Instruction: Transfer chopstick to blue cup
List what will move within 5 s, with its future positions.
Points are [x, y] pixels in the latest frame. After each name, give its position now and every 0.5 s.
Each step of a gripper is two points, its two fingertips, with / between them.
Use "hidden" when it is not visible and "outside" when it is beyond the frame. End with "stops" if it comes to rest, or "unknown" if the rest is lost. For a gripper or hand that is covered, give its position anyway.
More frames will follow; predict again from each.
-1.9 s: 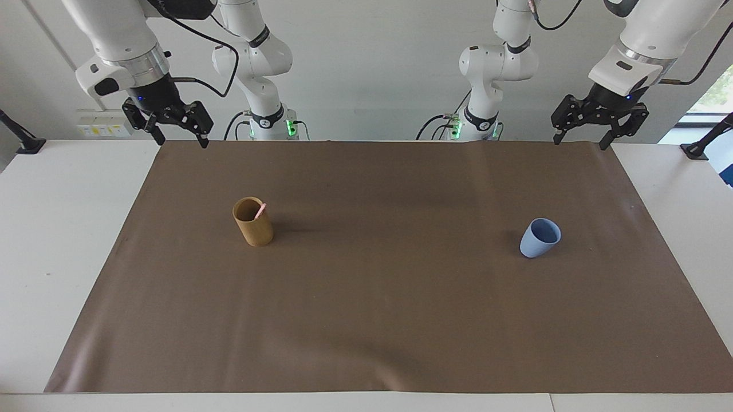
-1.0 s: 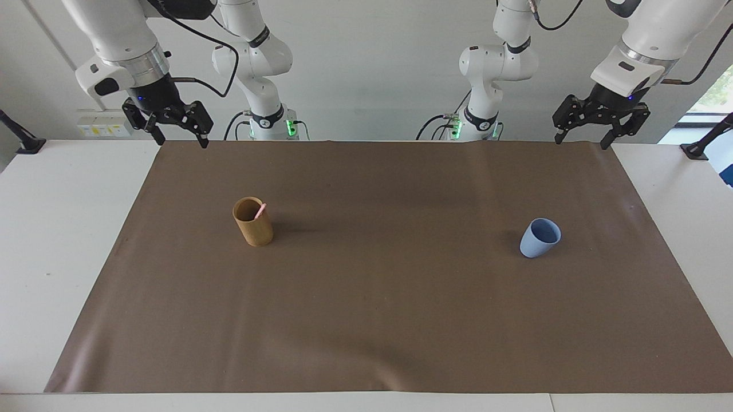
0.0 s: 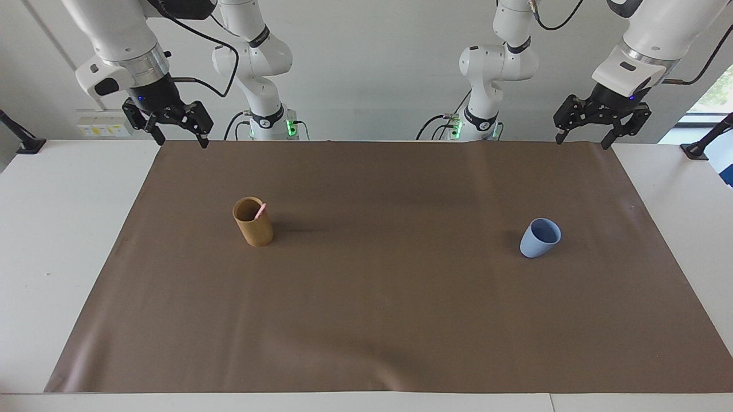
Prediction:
blue cup: [539, 238] [539, 238] [539, 238] [539, 238] [539, 238] [534, 237] [487, 229] [437, 219] [389, 210] [384, 207] [384, 206]
left gripper: [161, 144]/[205, 147] [161, 144]/[205, 147] [161, 144]/[205, 147] [161, 144]/[205, 147] [161, 144]/[205, 147] [162, 144]/[205, 147] [163, 145]/[206, 147] [164, 145]/[207, 148] [166, 149]/[210, 149] [182, 169]/[229, 162] [224, 197]/[268, 181]
right gripper: [559, 144]/[605, 149] [562, 144]/[607, 149] [565, 156]/[609, 160] [562, 198]/[603, 204] [548, 227]/[582, 234] [542, 235]/[552, 241] [495, 225]/[503, 231] [444, 215]/[451, 220] [395, 206]/[404, 210] [391, 203]/[413, 207] [437, 194]/[474, 199]

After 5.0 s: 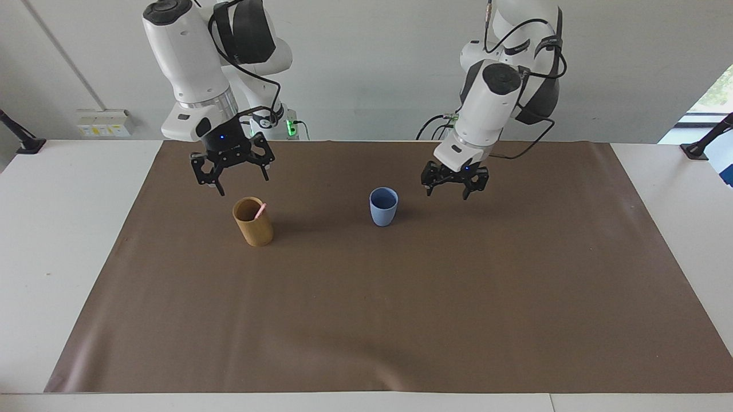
pink chopstick: [259, 214] [259, 214] [259, 214] [259, 214] [257, 214] [253, 199] [264, 181] [290, 172] [356, 183] [380, 195] [377, 197]
left gripper: [222, 195]/[267, 180] [239, 220]/[274, 195] [250, 229]/[278, 203] [254, 223]/[271, 208] [257, 217]/[265, 210] [255, 203]/[261, 198] [265, 190]/[272, 186] [290, 184]/[297, 182] [353, 192]/[360, 189] [376, 201]/[382, 198] [374, 203]/[381, 201]
right gripper: [428, 195]/[465, 199] [515, 189]/[553, 197] [548, 180]/[590, 187] [565, 145]/[610, 152] [563, 137]/[608, 142] [560, 136]/[604, 140] stops

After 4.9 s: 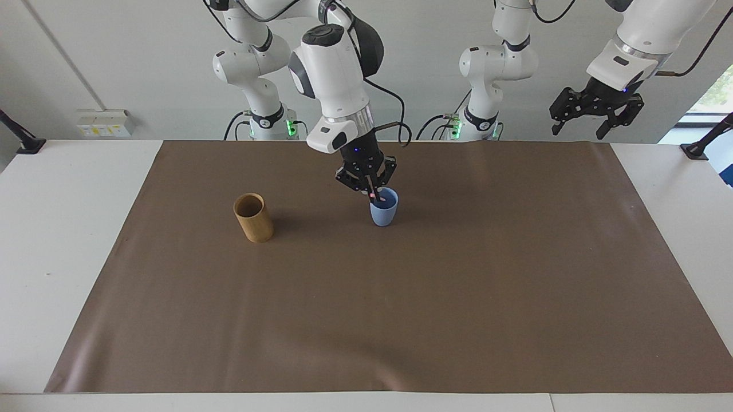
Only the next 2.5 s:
left gripper: [372, 203]/[379, 200] [381, 205]/[386, 203] [374, 212]/[392, 206] [362, 211]/[396, 202] [295, 192]/[339, 189] [231, 173]/[277, 176]

